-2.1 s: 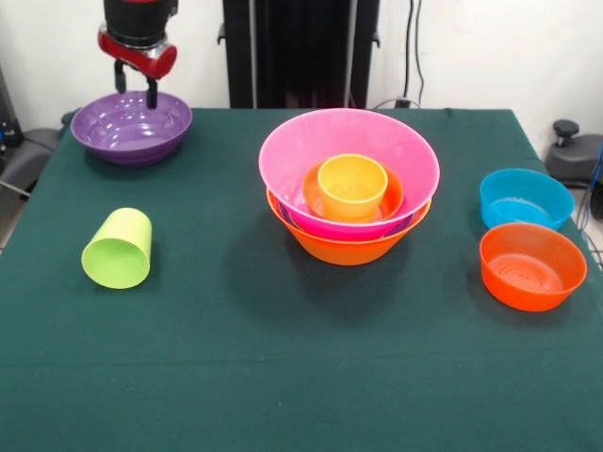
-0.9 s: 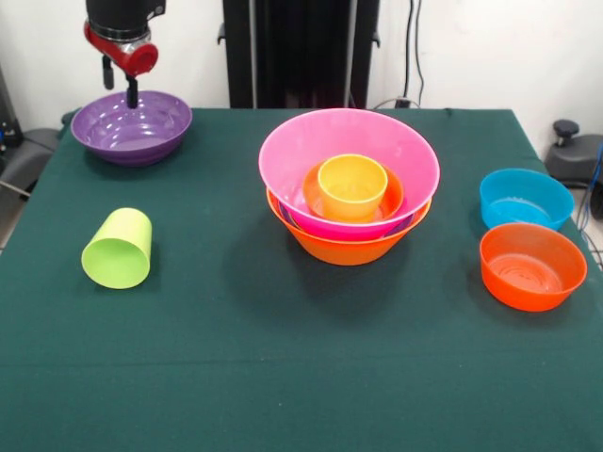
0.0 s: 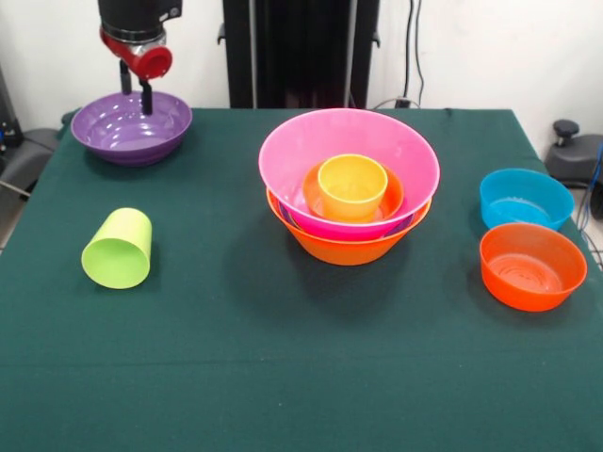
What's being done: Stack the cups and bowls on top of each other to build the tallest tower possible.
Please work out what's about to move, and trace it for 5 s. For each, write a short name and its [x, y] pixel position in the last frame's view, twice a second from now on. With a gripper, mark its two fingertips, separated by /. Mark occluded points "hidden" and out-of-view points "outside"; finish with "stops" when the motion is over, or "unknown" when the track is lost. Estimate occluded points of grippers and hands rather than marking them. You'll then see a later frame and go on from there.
purple bowl: [132, 128] [132, 128] [139, 130] [143, 131] [143, 131] [143, 131] [143, 131] [143, 131] [143, 124] [141, 116] [139, 123]
gripper: [144, 111]/[129, 95] [162, 121]/[148, 106] [183, 134]/[168, 119] [177, 146]/[165, 132] [177, 137]/[164, 124] [192, 130]/[177, 115] [203, 130]/[188, 115] [195, 131]/[182, 116] [189, 145]/[176, 130] [195, 152]/[182, 137] [196, 150]/[182, 136]

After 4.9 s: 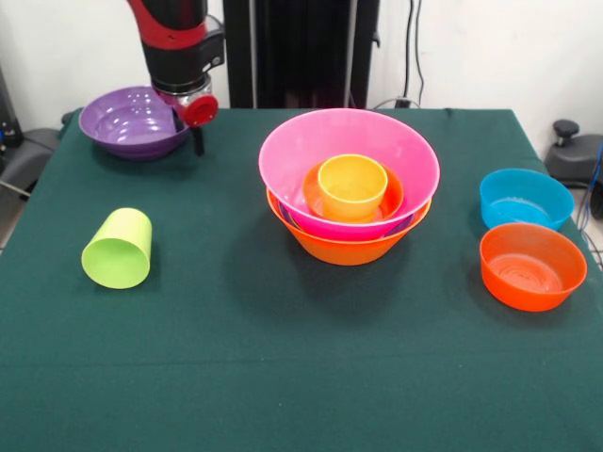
purple bowl: [139, 122] [140, 124] [140, 124] [140, 124] [140, 124] [144, 122] [145, 121] [145, 122] [147, 131] [162, 132] [172, 114]
gripper: [196, 151]/[182, 137] [199, 147]/[184, 132] [189, 144]/[175, 129] [187, 144]/[174, 129] [196, 146]/[183, 131] [189, 139]/[188, 138] [185, 138]/[185, 138] [177, 135]/[177, 135] [176, 129]/[176, 129] [204, 129]/[204, 129] [218, 112]/[218, 112]

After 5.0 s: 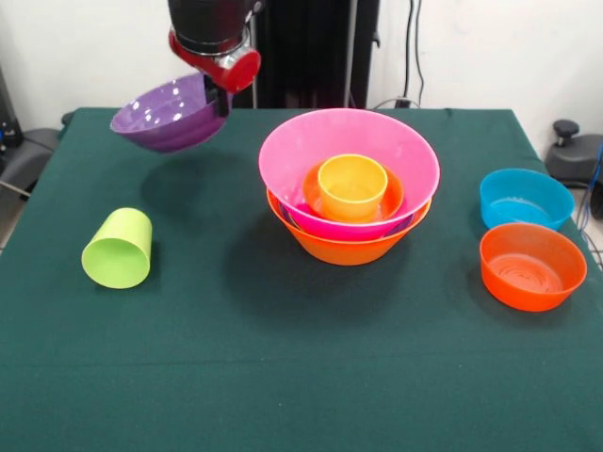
purple bowl: [172, 114] [169, 84] [161, 82] [193, 91] [234, 91] [267, 75] [302, 87] [310, 125] [315, 142] stops
gripper: [218, 112]/[218, 112] [217, 83]/[217, 83] [214, 80]/[214, 80] [262, 88]/[262, 88] [312, 84]/[312, 84] [348, 78]/[348, 78] [370, 100]/[370, 100] [373, 144]/[373, 144] [378, 184]/[369, 176] [386, 208]/[357, 181] [385, 201]/[356, 173]

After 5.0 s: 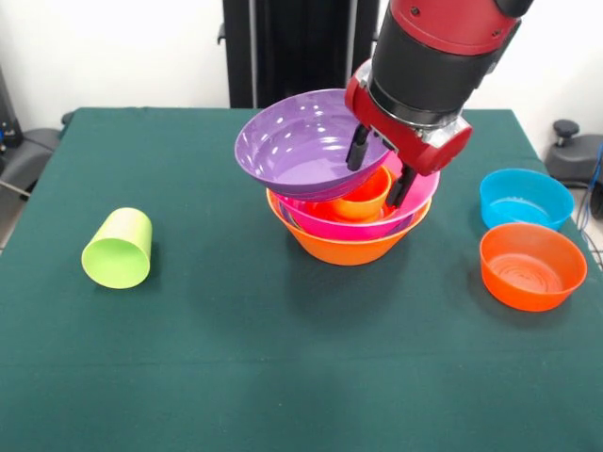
purple bowl: [317, 144] [317, 144] [317, 144] [317, 144] [317, 144] [317, 144] [317, 144] [317, 144] [317, 144] [313, 142] [303, 136]
large pink bowl: [349, 174] [349, 174] [349, 174] [349, 174] [349, 174] [349, 174] [349, 174] [349, 174] [349, 174] [344, 173] [334, 170]
yellow cup: [356, 192] [356, 192] [356, 192] [356, 192] [356, 192] [356, 192] [356, 192] [356, 192] [356, 192] [354, 188] [345, 180]
small orange bowl: [352, 196] [352, 196] [352, 196] [352, 196] [352, 196] [352, 196] [352, 196] [352, 196] [352, 196] [349, 195] [340, 190]
gripper: [385, 201]/[356, 173] [407, 157]/[377, 128] [425, 102]/[392, 73] [437, 120]/[404, 91] [433, 155]/[402, 125] [460, 215]/[431, 181] [482, 249]/[454, 213] [481, 250]/[453, 214] [496, 252]/[467, 219] [492, 260]/[463, 234] [412, 236]/[392, 216]

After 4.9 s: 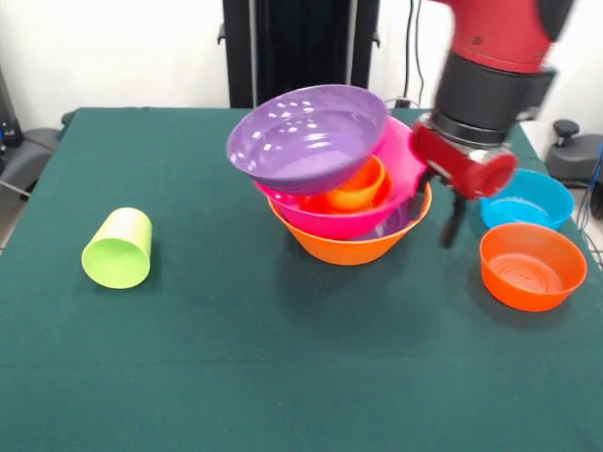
purple bowl: [307, 138] [284, 124] [281, 118] [297, 119] [305, 119] stops
large pink bowl: [337, 172] [318, 160] [316, 157] [328, 161] [333, 163] stops
large orange bowl: [349, 204] [341, 199] [340, 195] stops
yellow cup: [351, 183] [325, 168] [320, 163] [334, 167] [339, 168] stops
small orange bowl: [344, 193] [327, 179] [326, 174] [337, 178] stops
gripper: [441, 246]/[417, 224] [392, 214]/[373, 197] [415, 195]/[394, 178] [443, 178]/[421, 162] [487, 159]/[463, 139] [521, 199]/[493, 177] [542, 183]/[513, 164] [533, 128]/[504, 110] [478, 176]/[451, 159] [462, 210]/[436, 193] [462, 210]/[437, 192]

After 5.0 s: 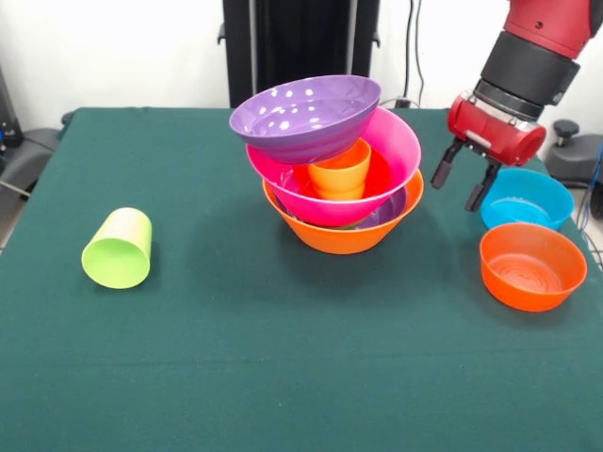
gripper: [464, 207]/[439, 189] [458, 198]/[435, 180] [463, 193]/[438, 174] [447, 149]/[416, 127] [450, 111]/[416, 86] [428, 28]/[391, 3] [170, 30]/[131, 14] [55, 111]/[18, 101] [180, 142]/[136, 139] [249, 143]/[203, 144] [265, 135]/[220, 139]

